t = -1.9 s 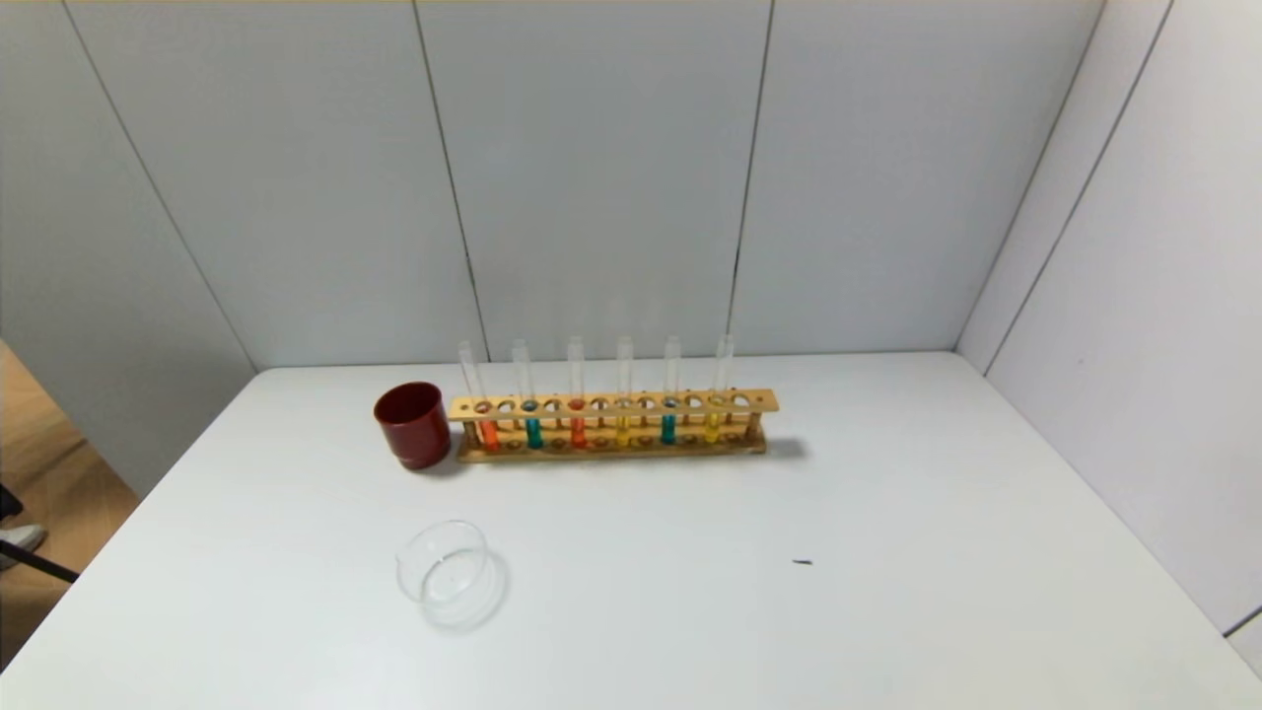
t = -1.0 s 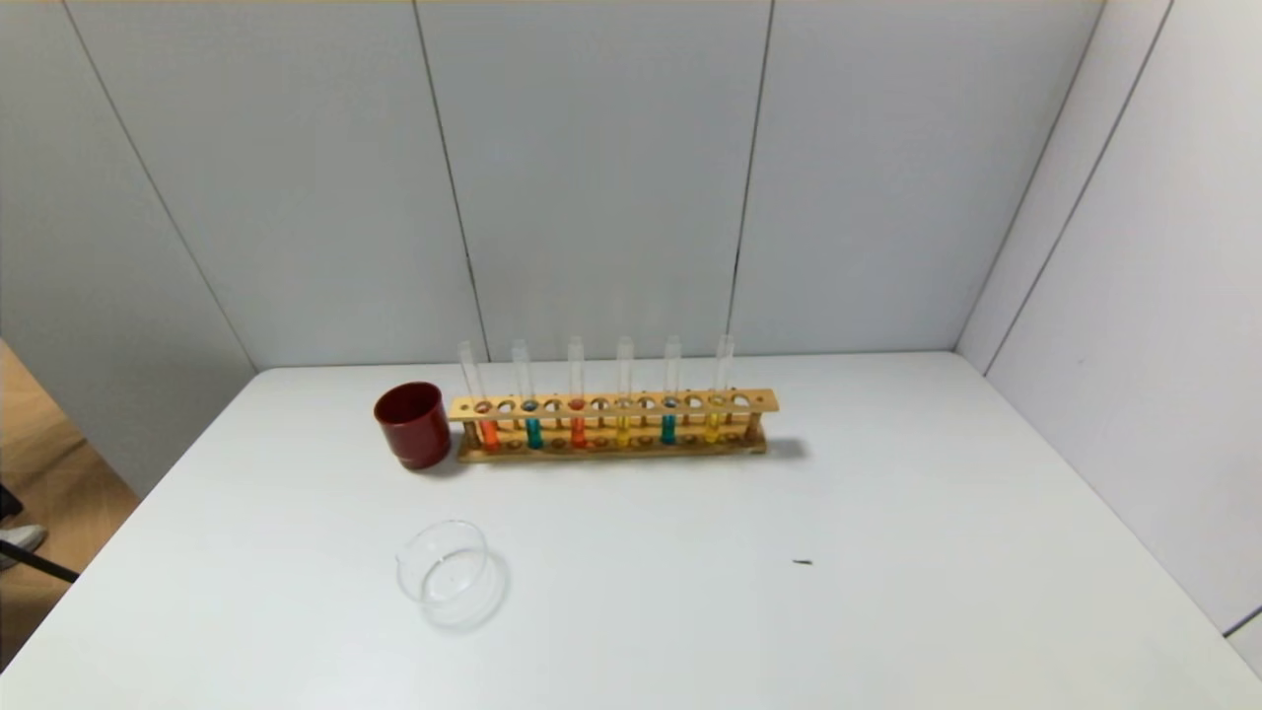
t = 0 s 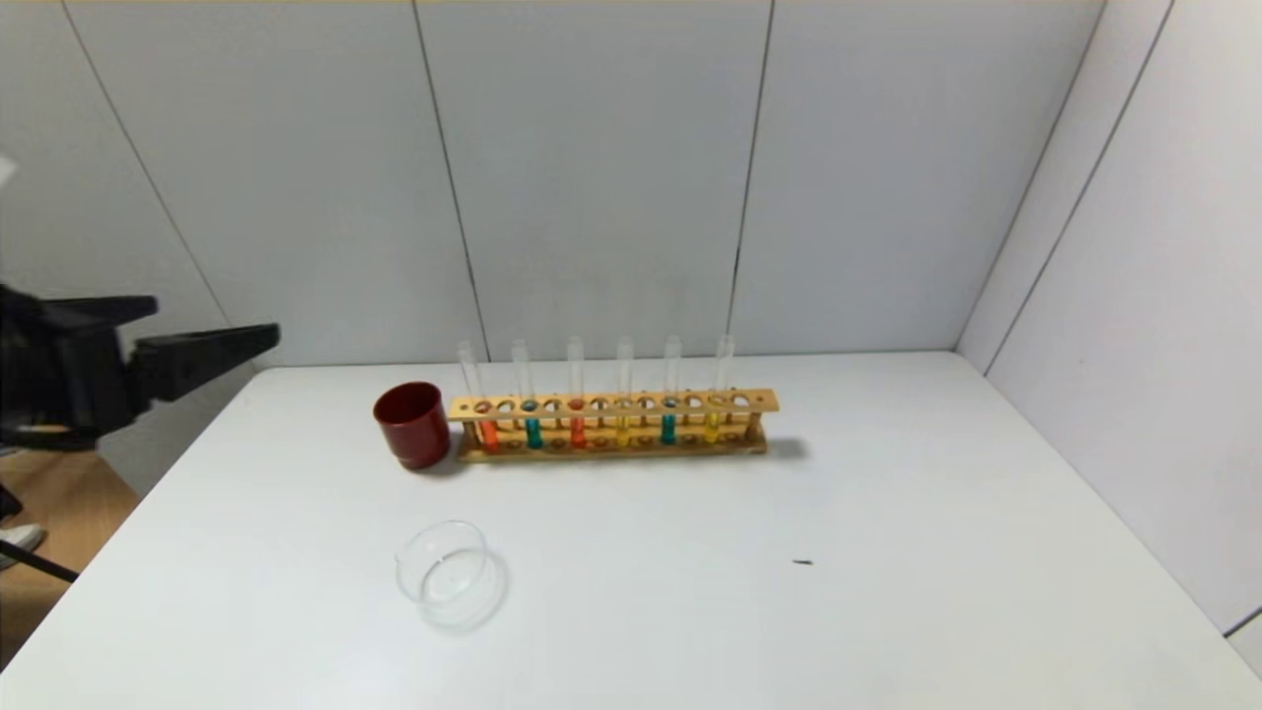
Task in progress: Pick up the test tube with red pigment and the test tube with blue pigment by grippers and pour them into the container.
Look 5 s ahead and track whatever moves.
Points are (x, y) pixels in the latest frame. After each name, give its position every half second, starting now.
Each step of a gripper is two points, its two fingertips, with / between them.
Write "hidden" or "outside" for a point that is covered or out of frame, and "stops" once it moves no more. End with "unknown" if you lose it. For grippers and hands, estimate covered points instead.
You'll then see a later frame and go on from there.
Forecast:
test tube with red pigment: (477, 396) (477, 396) (477, 396) (477, 396) (477, 396) (475, 393) (446, 340) (418, 288) (373, 286) (345, 347) (323, 412)
robot's left gripper: (157, 292)/(270, 312) (319, 293)/(403, 307) (384, 331)/(458, 342) (420, 349)/(488, 361) (444, 358)/(500, 369) (478, 365)/(490, 367) (475, 346)/(486, 348) (417, 247)/(429, 248) (364, 248)/(378, 251) (344, 320)/(357, 330) (340, 396)/(351, 410)

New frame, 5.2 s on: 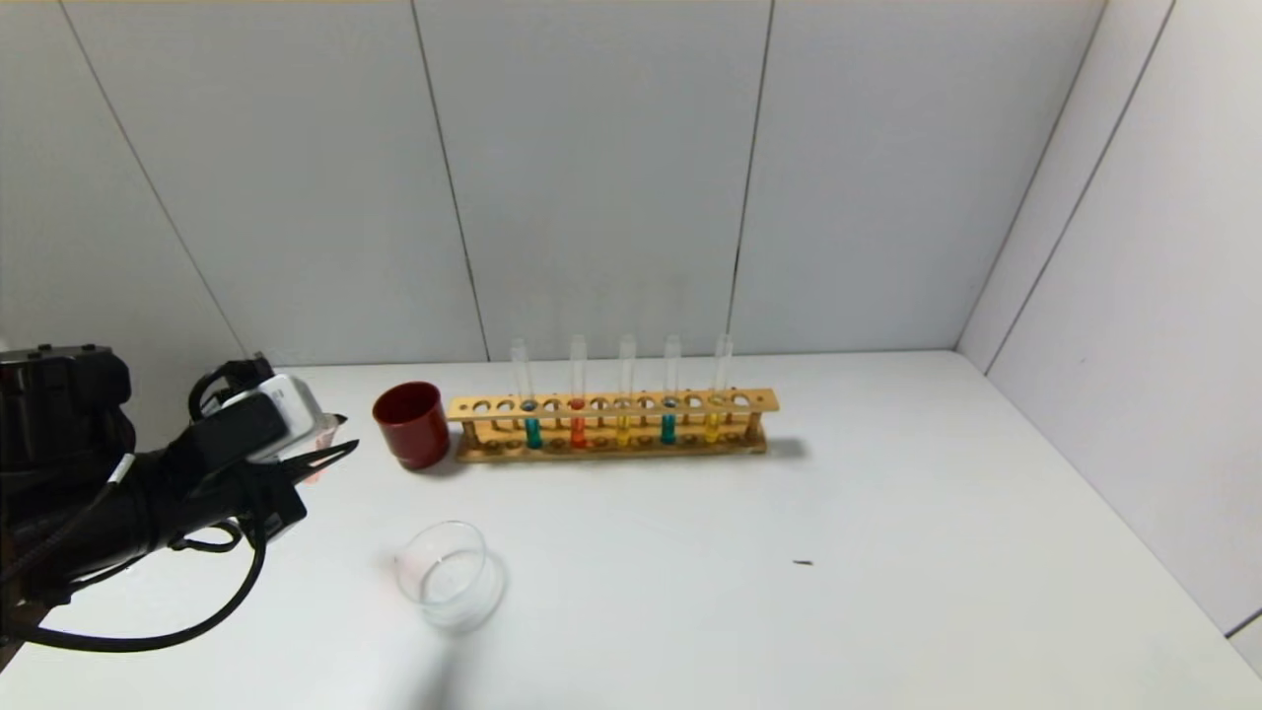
test tube with red pigment: (319, 442) (328, 419) (363, 426) (377, 434) (392, 417) (405, 397) stops
robot's left gripper: (335, 420)/(344, 435) (336, 396)/(343, 412) (383, 408)/(389, 423) (395, 423)/(399, 438) (416, 411)/(418, 424) (426, 395)/(426, 407) (430, 404)/(429, 416) stops

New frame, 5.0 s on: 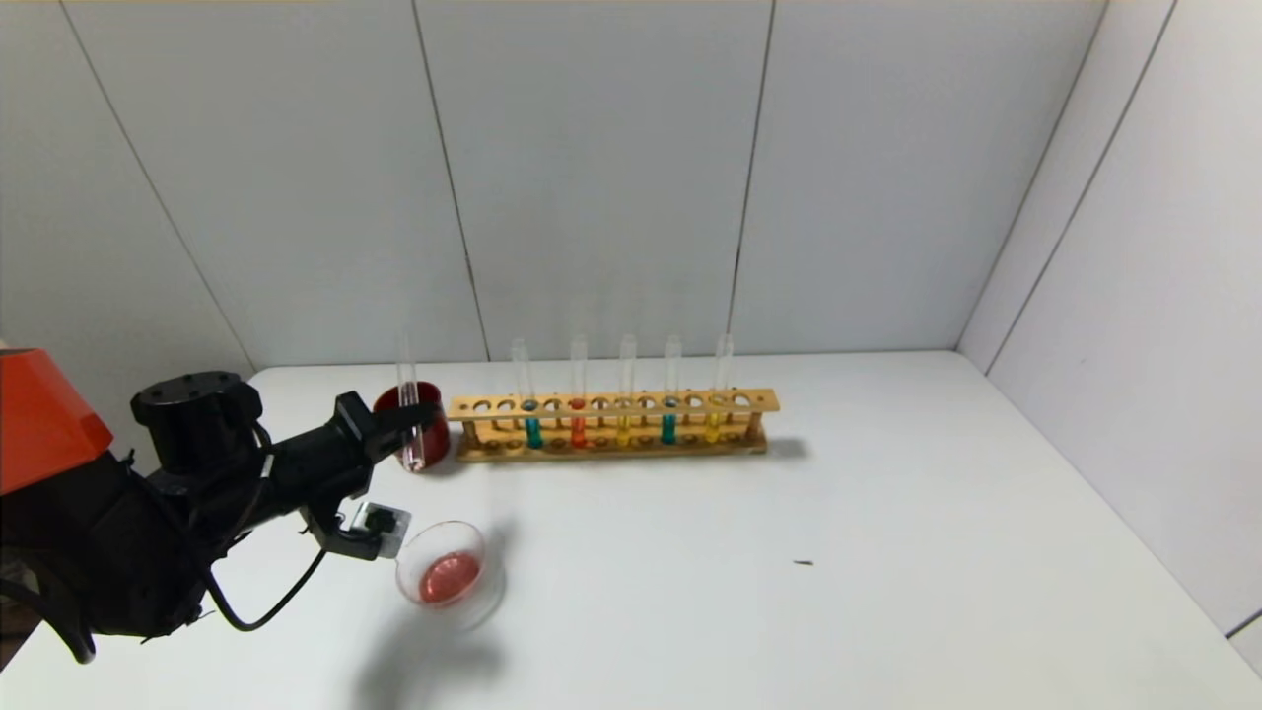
test tube with red pigment: (410, 402) (406, 385) (402, 368) (380, 346) (319, 310) (322, 291) (383, 318) (405, 359) (414, 384) (423, 392) (426, 392)
robot's left gripper: (432, 407)/(429, 416) (426, 386)/(423, 394) (427, 380)/(422, 385) (414, 369)/(410, 377) (352, 261)/(360, 274) (354, 231)/(370, 236) (394, 292)/(408, 295) (406, 332)/(420, 334) (410, 350)/(423, 352) (410, 354)/(428, 357) (386, 351)/(451, 362)

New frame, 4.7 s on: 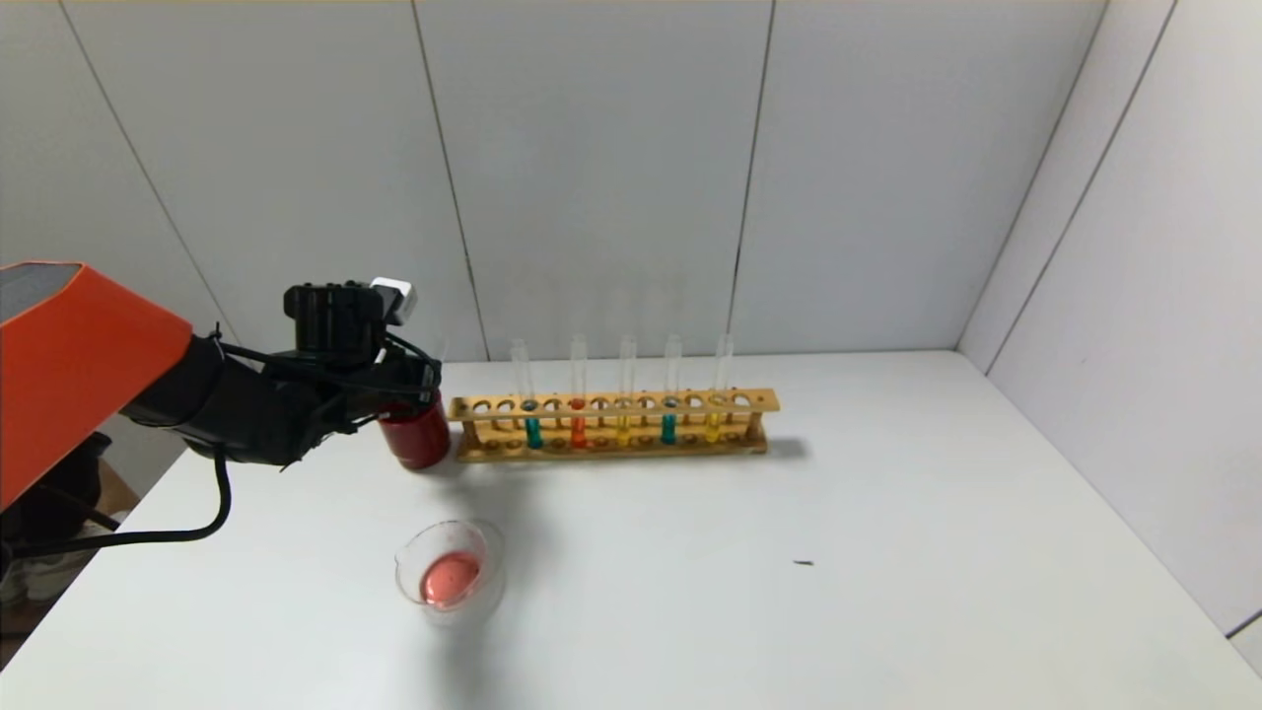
test tube with blue pigment: (527, 394) (527, 394) (527, 394) (527, 394) (527, 394) (527, 394) (527, 393) (505, 384) (458, 365) (412, 346) (385, 368)
robot's left gripper: (404, 354)/(434, 359) (380, 344)/(453, 356) (344, 300)/(429, 318) (380, 331)/(467, 344) (437, 338)/(517, 345) (476, 341)/(548, 348) (510, 357)/(534, 360) (520, 351)/(532, 353) (494, 287)/(507, 291) (422, 306)/(437, 313) (377, 309)/(394, 319)

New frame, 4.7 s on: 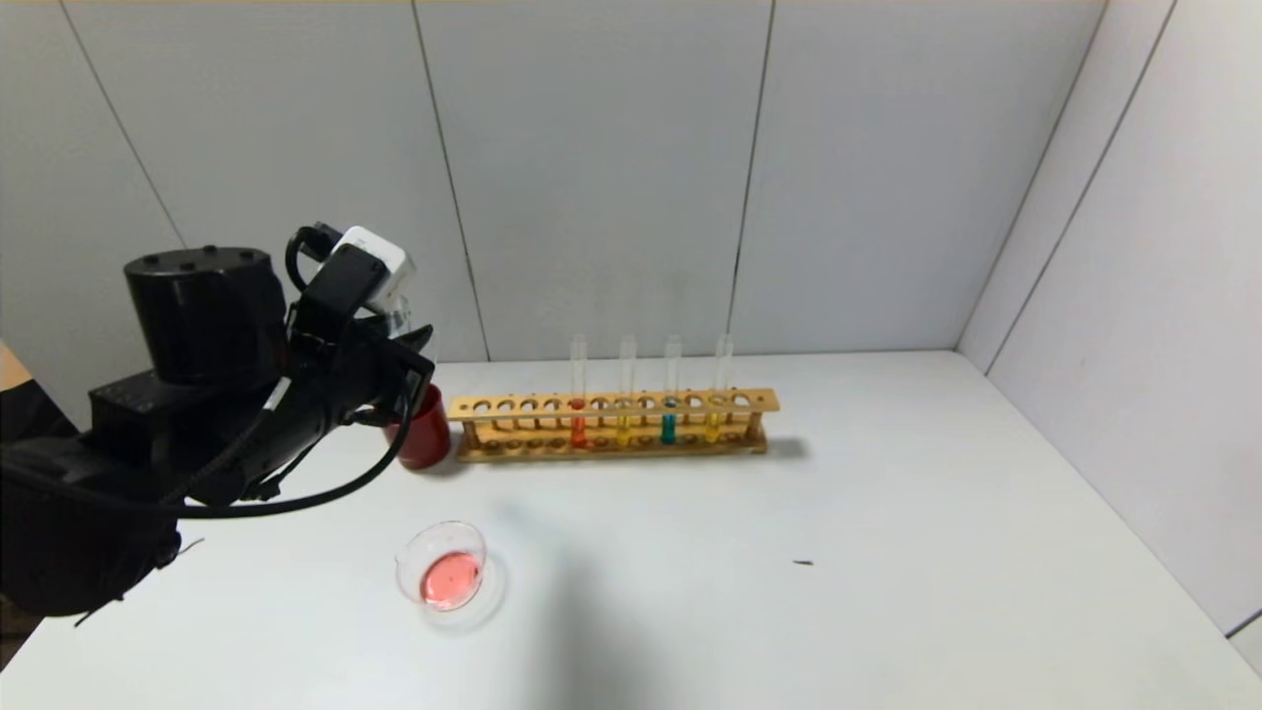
test tube with blue pigment: (396, 339) (380, 383) (363, 426) (353, 453) (363, 452) (376, 445) (382, 440) (386, 436) (390, 433) (395, 430) (407, 423)
robot's left gripper: (407, 313)/(422, 321) (368, 333)/(384, 345) (377, 404)/(387, 419) (373, 438)/(377, 453) (380, 446)/(381, 460) (401, 438)/(399, 451) (404, 440)/(401, 452) (406, 439)/(403, 450) (411, 436)/(407, 447) (421, 431)/(417, 441) (428, 422)/(423, 431)

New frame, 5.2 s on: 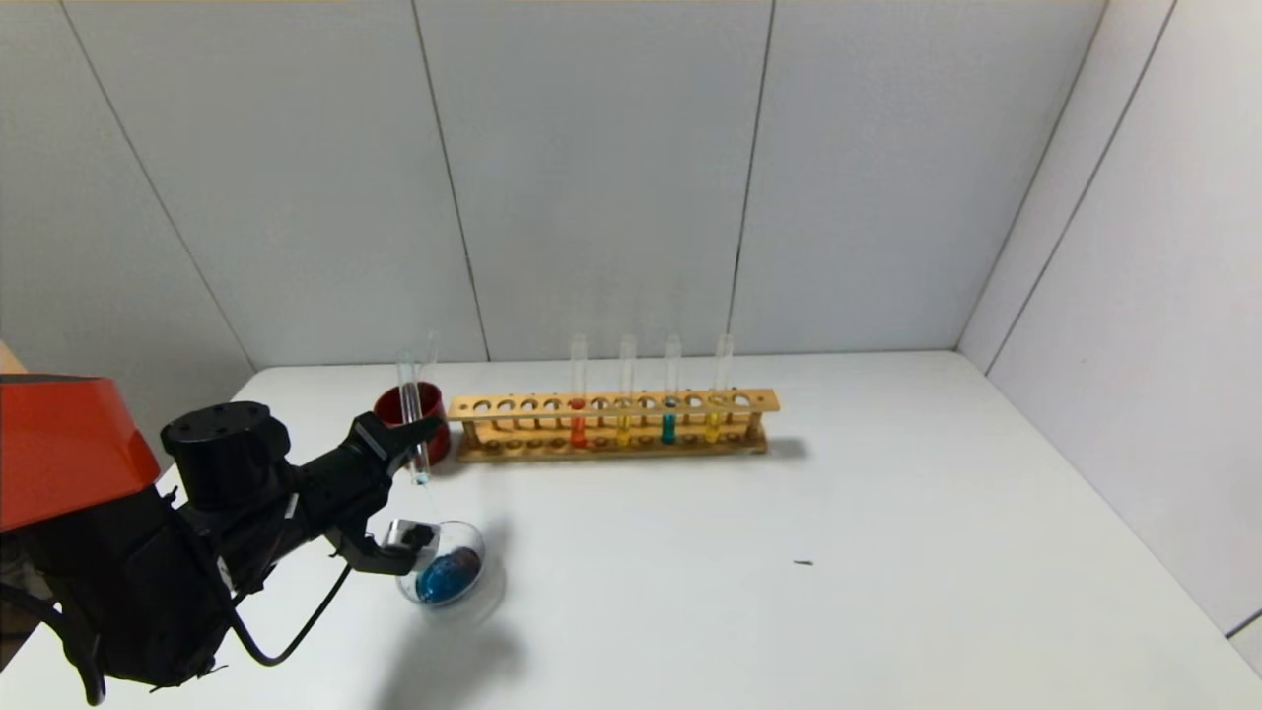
test tube with blue pigment: (412, 420) (405, 396) (397, 372) (386, 346) (326, 295) (333, 283) (395, 313) (398, 341) (405, 368) (416, 386) (423, 391)
robot's left gripper: (438, 423)/(434, 432) (450, 425)/(445, 433) (447, 418)/(442, 426) (390, 322)/(389, 334) (292, 211)/(306, 224) (352, 259)/(368, 262) (393, 294)/(408, 295) (387, 327)/(401, 328) (395, 336)/(408, 337) (389, 344)/(419, 347) (362, 339)/(440, 345)

